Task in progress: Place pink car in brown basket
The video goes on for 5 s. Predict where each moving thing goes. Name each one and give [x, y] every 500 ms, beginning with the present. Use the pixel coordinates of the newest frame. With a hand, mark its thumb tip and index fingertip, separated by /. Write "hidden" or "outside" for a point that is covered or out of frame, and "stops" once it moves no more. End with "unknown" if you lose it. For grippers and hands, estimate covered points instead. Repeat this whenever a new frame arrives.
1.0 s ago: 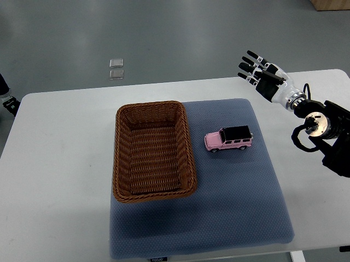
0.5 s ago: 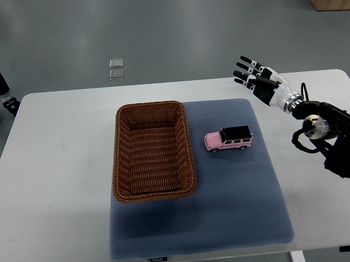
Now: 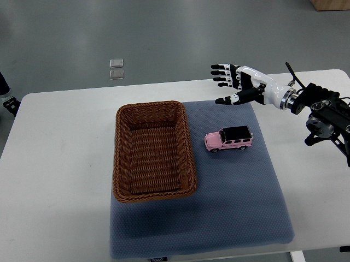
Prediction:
pink toy car: [229, 139] [229, 139] [229, 139] [229, 139] [225, 138] [222, 123] [220, 108] [194, 114] [164, 126] [157, 128] [157, 128]
white and black robot hand: [216, 102]/[212, 67] [243, 132]/[215, 102] [243, 142]/[217, 112] [241, 149]/[218, 118] [235, 149]/[214, 123] [231, 133]/[214, 110] [228, 117]/[214, 97] [203, 123]/[183, 100] [172, 133]/[146, 107] [179, 111]/[168, 75] [221, 87]/[215, 69]

